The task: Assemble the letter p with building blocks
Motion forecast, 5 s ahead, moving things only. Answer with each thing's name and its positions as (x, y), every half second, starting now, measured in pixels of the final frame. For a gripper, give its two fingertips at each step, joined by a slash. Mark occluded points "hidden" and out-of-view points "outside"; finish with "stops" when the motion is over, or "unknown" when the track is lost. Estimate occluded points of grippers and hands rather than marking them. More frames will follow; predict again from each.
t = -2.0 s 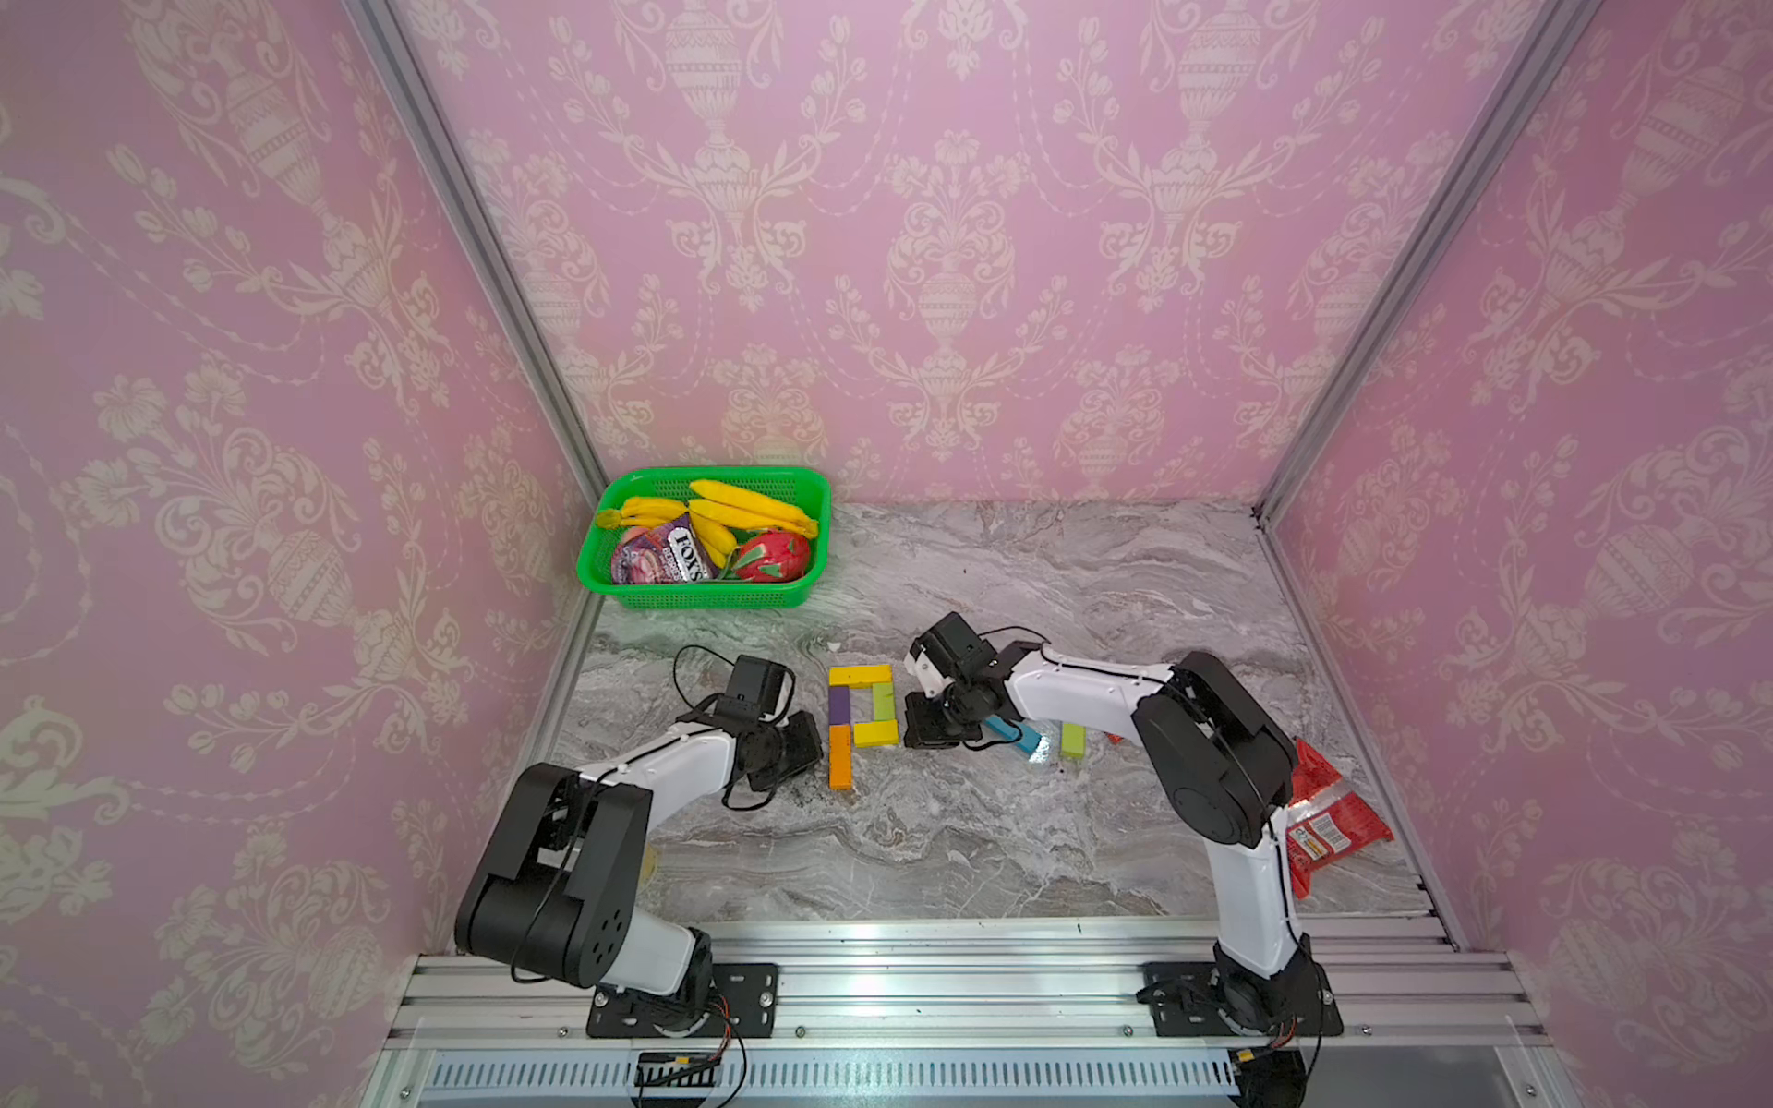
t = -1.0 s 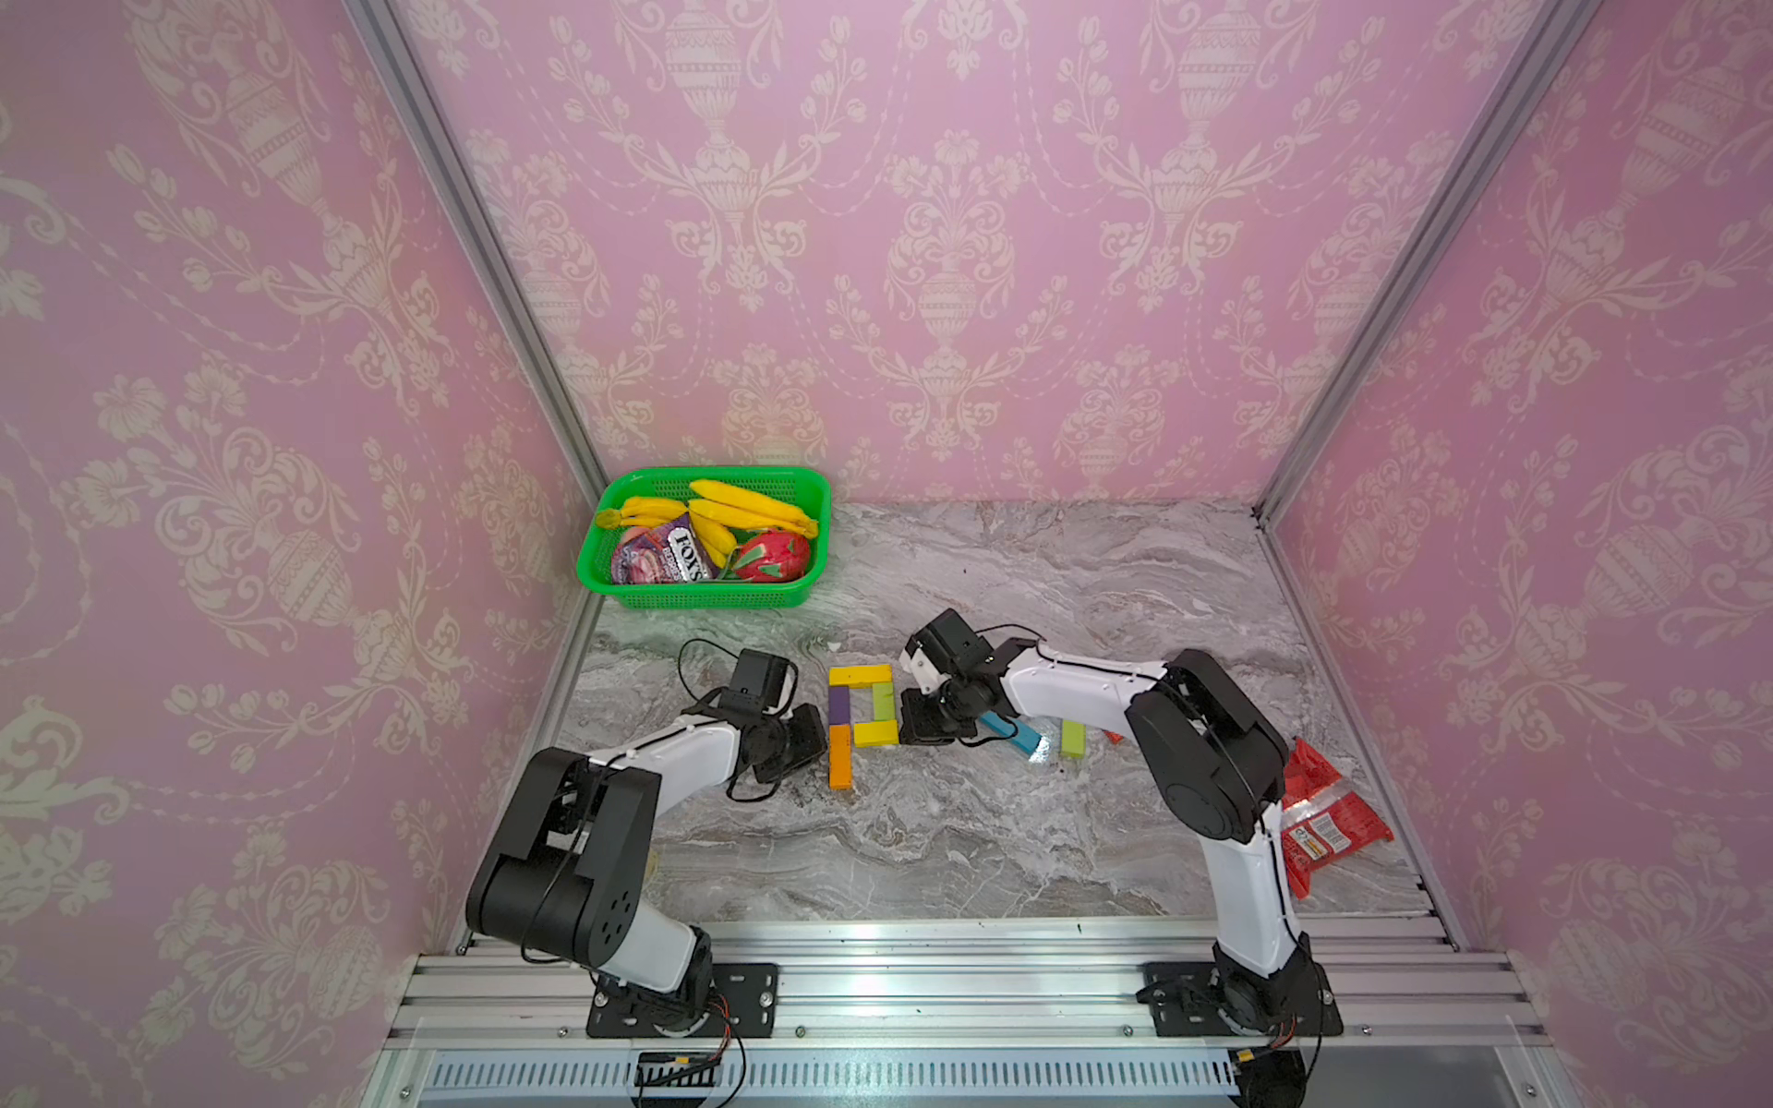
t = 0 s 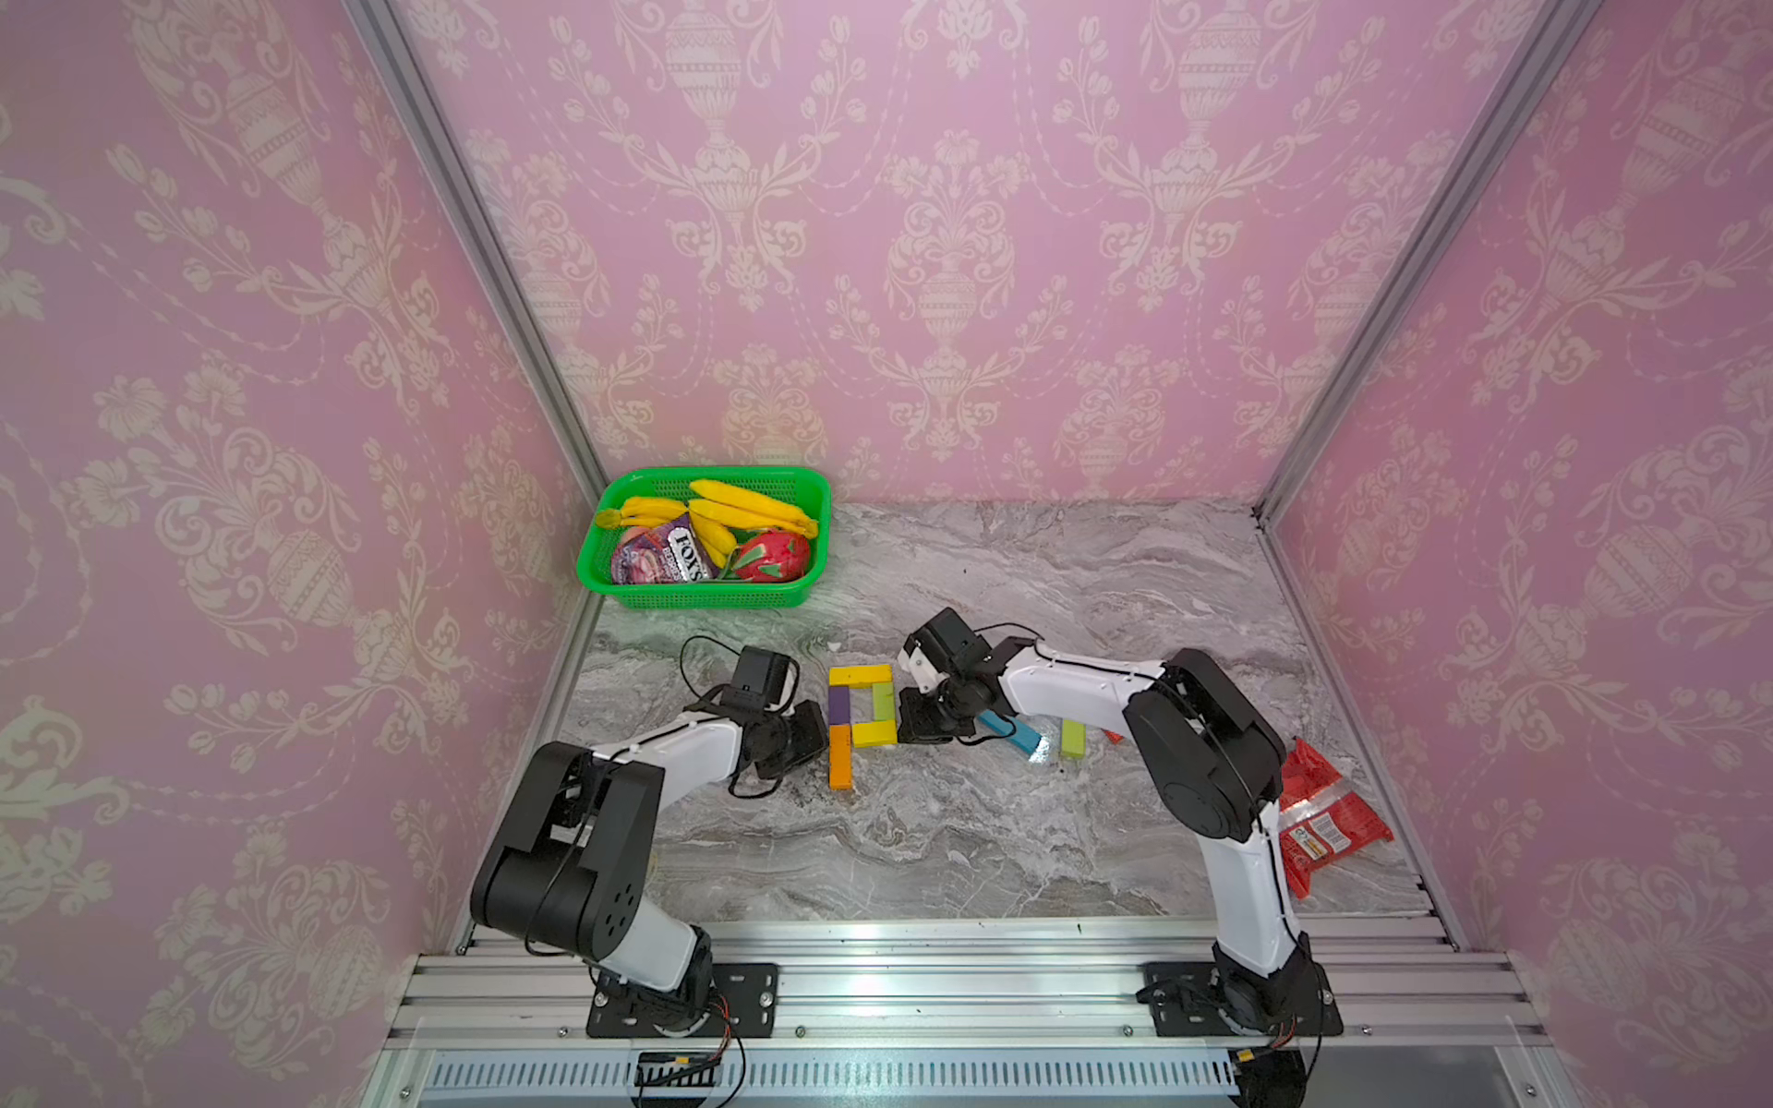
robot's left gripper: (824, 746)/(824, 745) (829, 743)/(830, 743) (829, 743)/(829, 743) (828, 743)/(829, 743) (825, 745)/(826, 745) (810, 742)/(811, 742) (795, 726)/(824, 712) (849, 720)/(881, 709) (922, 696)/(948, 691) (960, 684)/(966, 683) (967, 700)/(968, 700)
robot's right gripper: (899, 737)/(902, 737) (899, 737)/(903, 737) (898, 738)/(901, 738) (898, 738)/(901, 738) (899, 738)/(903, 738) (920, 733)/(932, 733) (959, 666)/(1021, 667) (1023, 663)/(1089, 664) (1037, 654)/(1092, 658) (1044, 665)/(1056, 668) (1031, 671)/(1040, 674)

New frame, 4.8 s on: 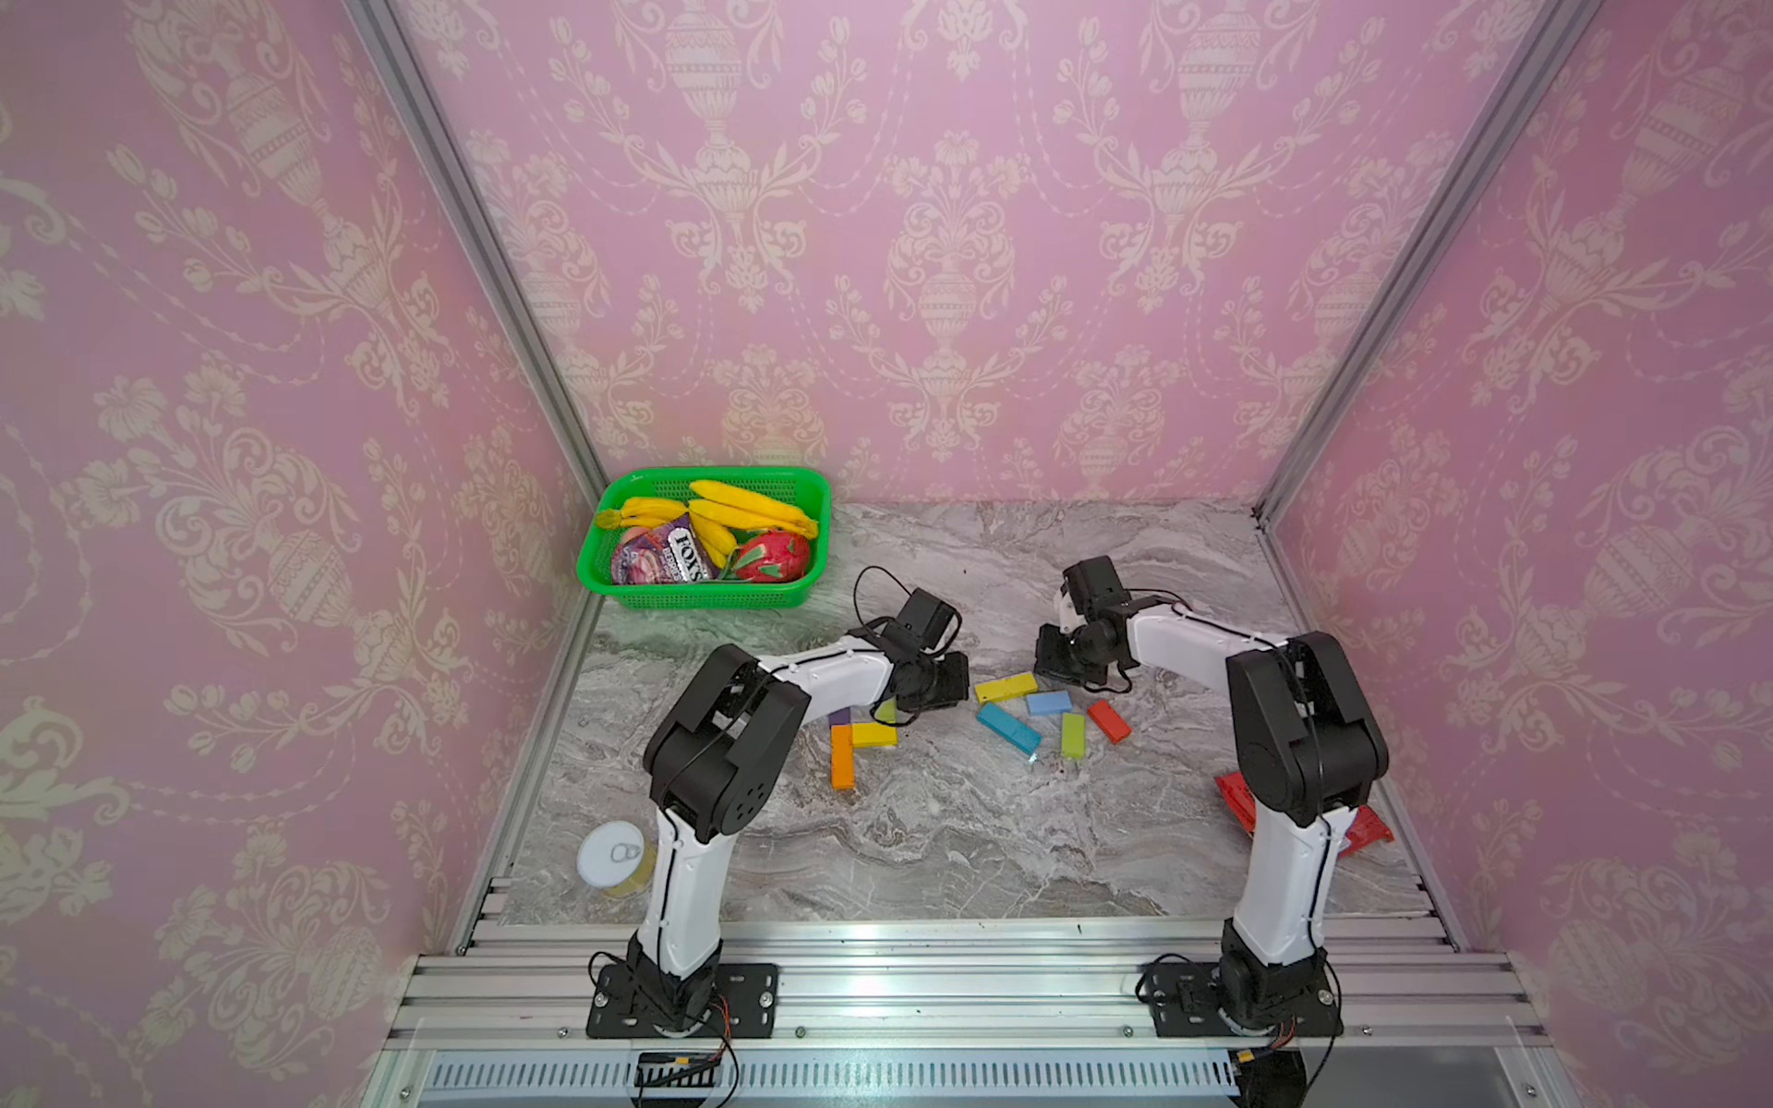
robot's left gripper: (961, 694)/(961, 694) (970, 702)/(970, 702) (970, 696)/(970, 696) (961, 681)/(962, 681) (947, 672)/(961, 668) (932, 668)/(949, 664) (920, 666)/(939, 662) (917, 674)/(936, 670) (915, 678)/(935, 674) (909, 688)/(930, 684) (889, 695)/(909, 690)
robot's right gripper: (1035, 668)/(1045, 670) (1028, 671)/(1037, 673) (1028, 668)/(1038, 671) (1023, 661)/(1032, 663) (1026, 652)/(1051, 659) (1039, 690)/(1087, 701) (1027, 698)/(1079, 703) (1026, 706)/(1076, 704) (1026, 704)/(1072, 701) (1028, 704)/(1067, 696) (1031, 702)/(1059, 674)

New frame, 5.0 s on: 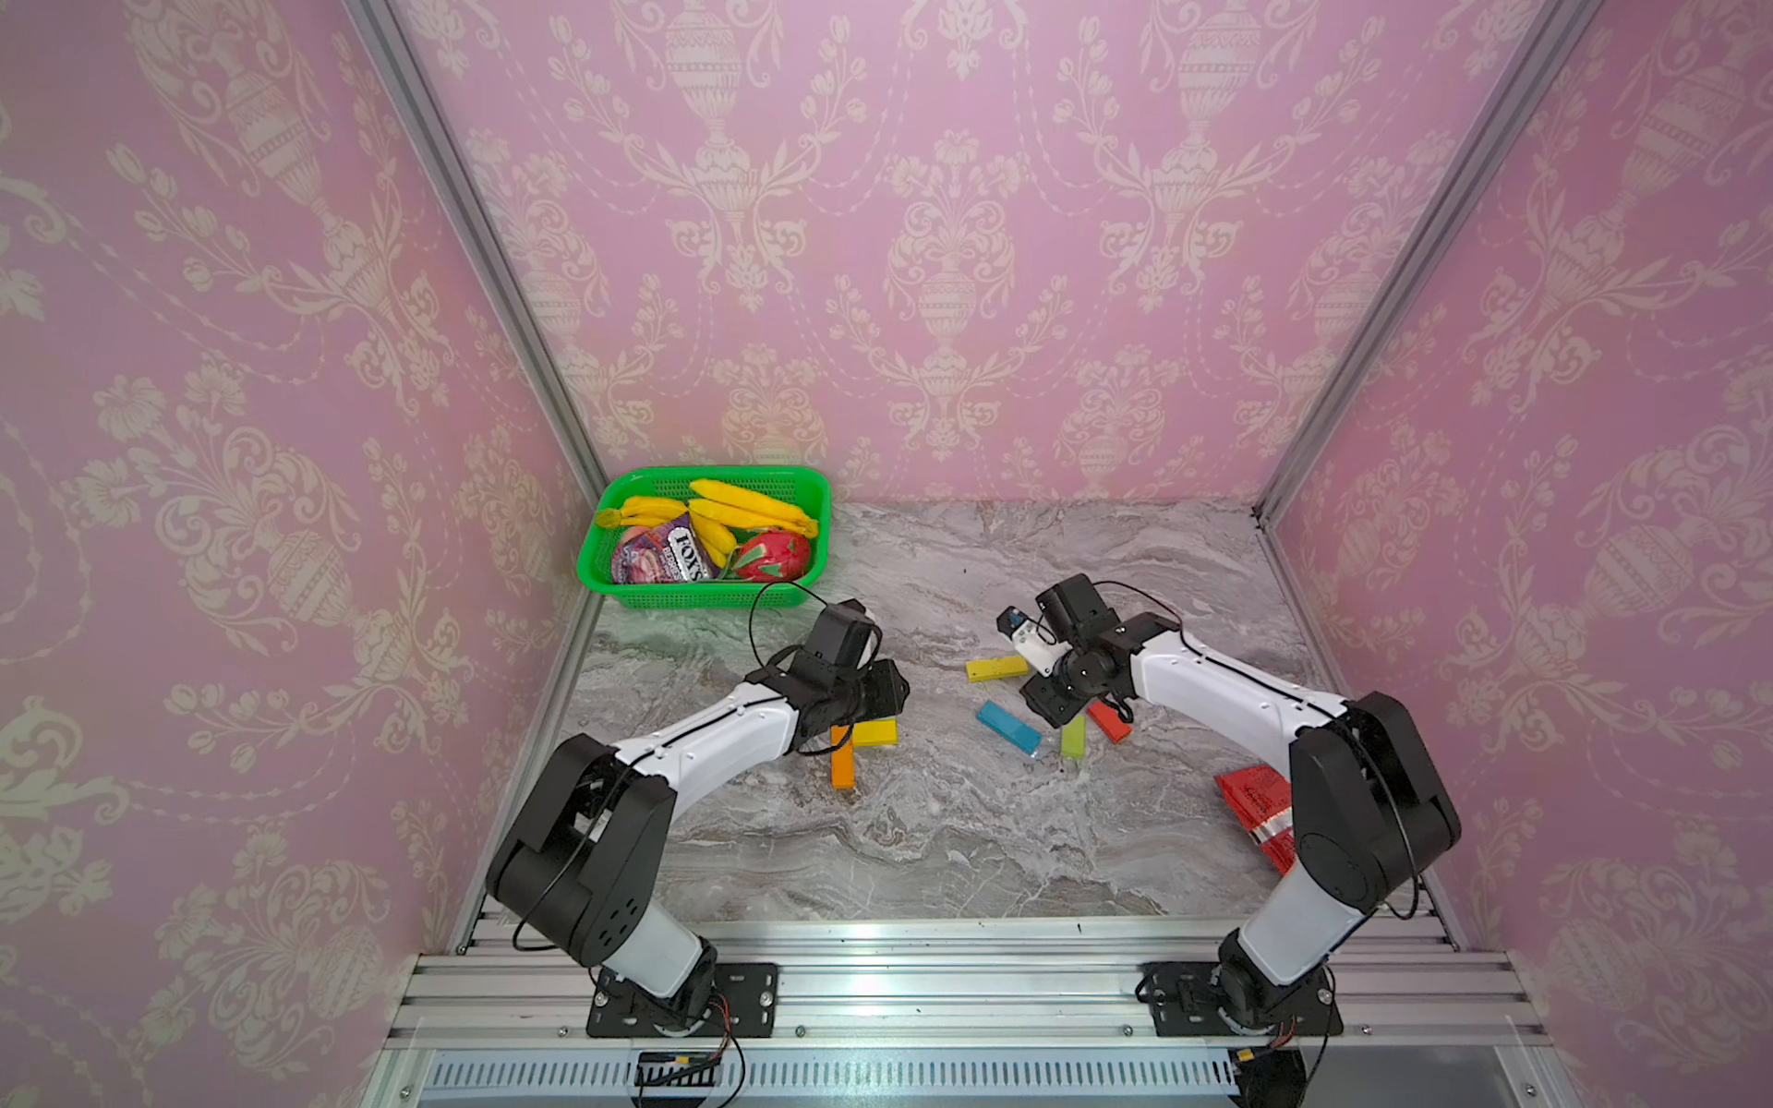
robot's left gripper: (887, 694)/(907, 689) (871, 691)/(891, 685) (867, 690)/(888, 685) (867, 691)/(888, 685) (867, 694)/(888, 689) (871, 700)/(891, 695) (878, 704)/(899, 698) (923, 686)/(944, 682) (965, 693)/(985, 691) (1001, 697)/(1002, 697) (1010, 703)/(1010, 703)
robot's right gripper: (1032, 706)/(1059, 676) (1034, 711)/(1045, 673) (1035, 705)/(1037, 668) (1025, 724)/(1025, 688) (1023, 721)/(1023, 684) (1028, 731)/(1029, 694) (1023, 694)/(1038, 633) (1008, 622)/(1051, 617) (1039, 688)/(1063, 689) (1051, 697)/(1055, 697) (1044, 708)/(1048, 708)

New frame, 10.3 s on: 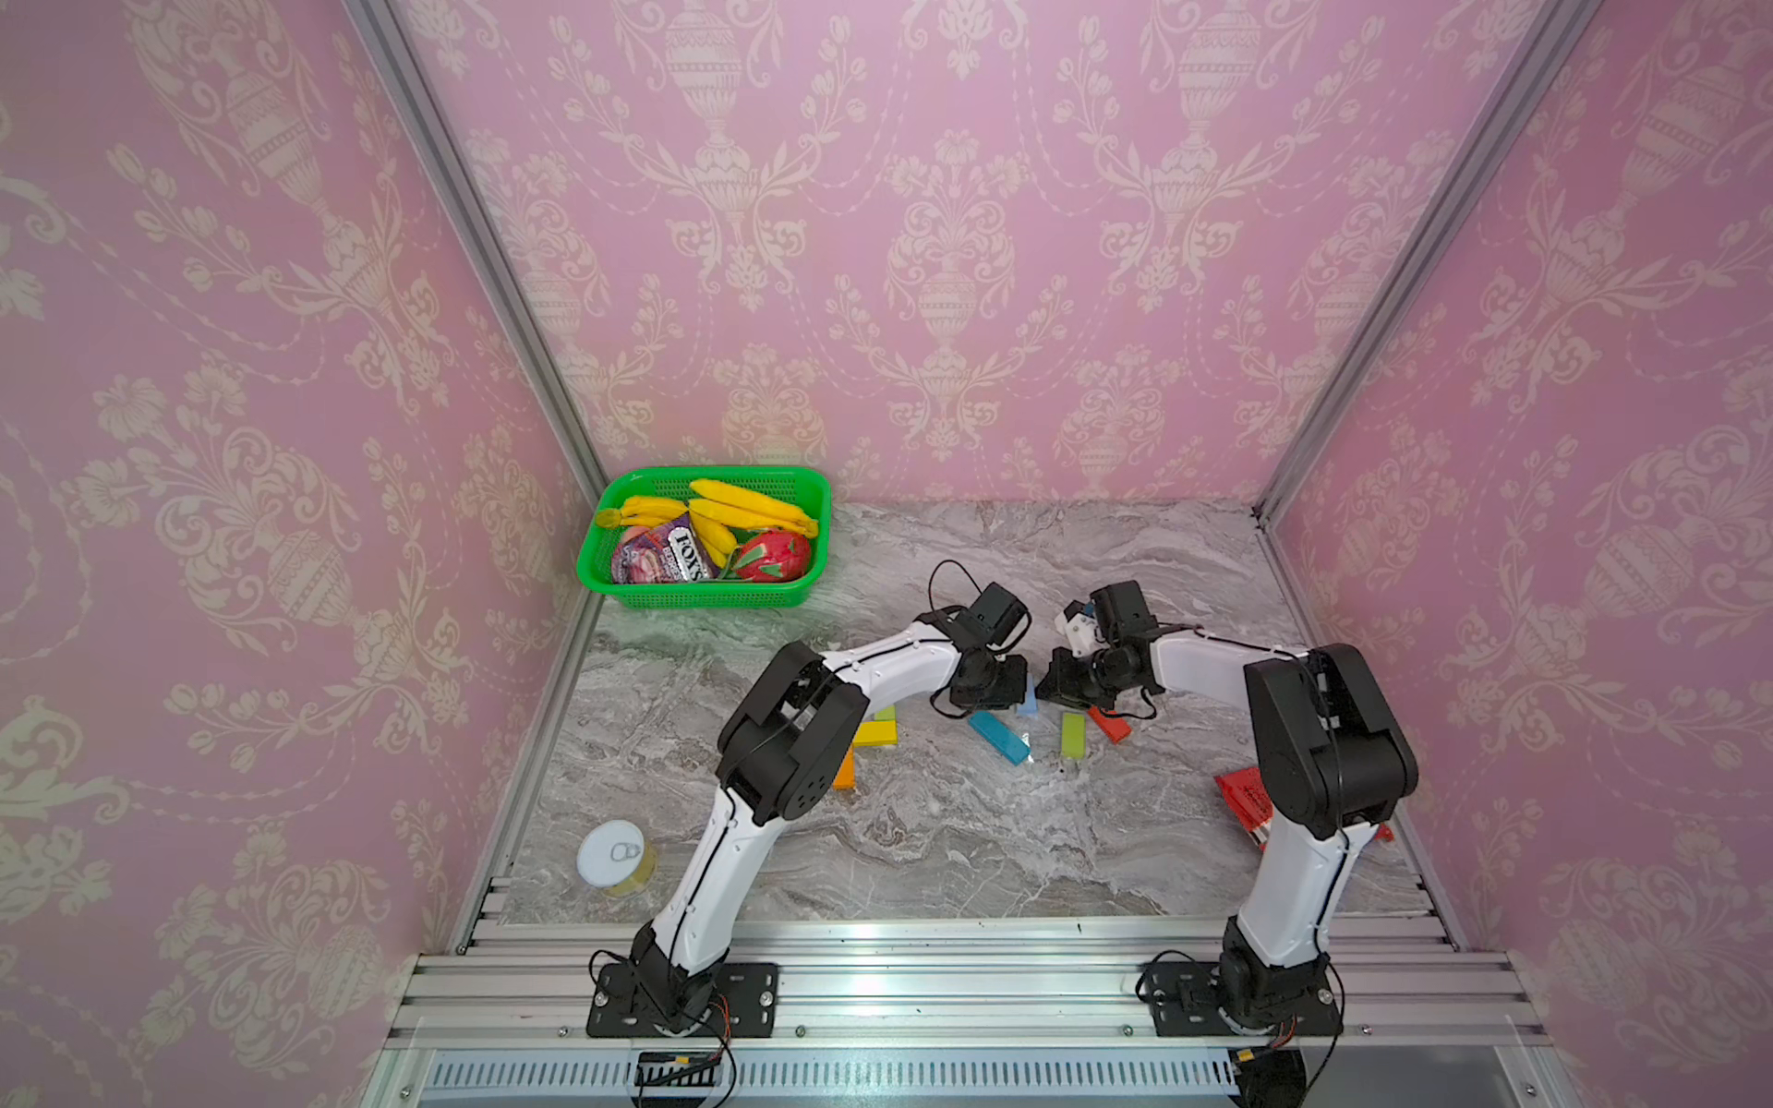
robot's left gripper: (1011, 701)/(1011, 701) (1011, 700)/(1012, 700) (1011, 700)/(1012, 700) (1013, 699)/(1013, 699) (1010, 697)/(1010, 697) (985, 698)/(985, 698) (963, 702)/(971, 702) (987, 698)/(1006, 700) (976, 710)/(1000, 716) stops
robot's right gripper: (1035, 694)/(1038, 695) (1035, 689)/(1038, 691) (1035, 689)/(1038, 691) (1036, 689)/(1039, 690) (1038, 688)/(1041, 689) (1047, 688)/(1051, 689) (1081, 695)/(1115, 702) (1073, 735)/(1109, 741) stops

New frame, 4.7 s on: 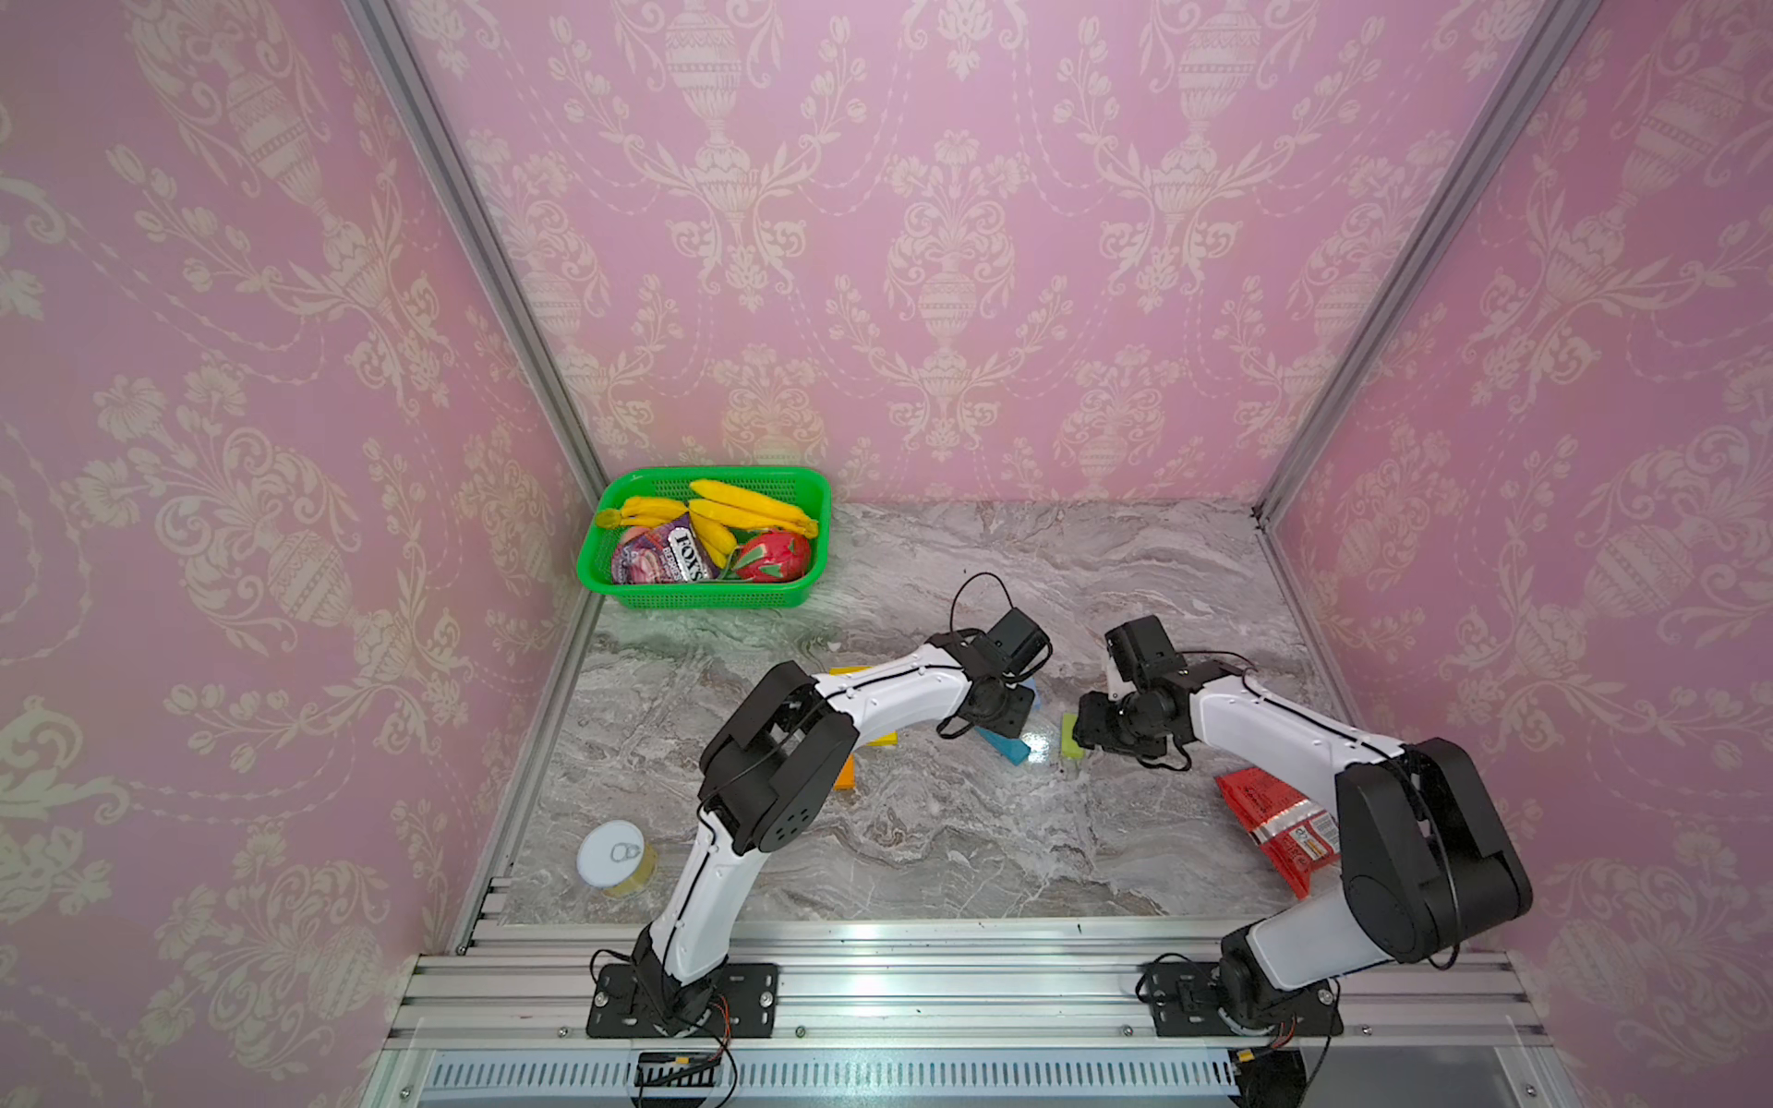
long teal block: (1000, 740) (997, 742) (986, 770) (972, 806) stops
lime green block: (1072, 737) (1072, 737) (1072, 737) (1072, 737) (1072, 737) (1072, 737) (1017, 673) (1003, 692) (991, 707) stops
robot's left gripper: (989, 709)/(1012, 718) (988, 716)/(1009, 724) (981, 744)/(1002, 754) (952, 775)/(975, 786) (947, 698)/(973, 705) (920, 696)/(946, 701) (896, 688)/(922, 690) (897, 689)/(923, 691) (908, 699)/(933, 700) stops
robot's right gripper: (1074, 734)/(1111, 741) (1074, 734)/(1111, 741) (1071, 732)/(1107, 739) (1064, 731)/(1099, 737) (1055, 732)/(1079, 735) (1058, 735)/(1080, 736) (1001, 670)/(1022, 668) (987, 693)/(1007, 690) (980, 707)/(1000, 703) stops

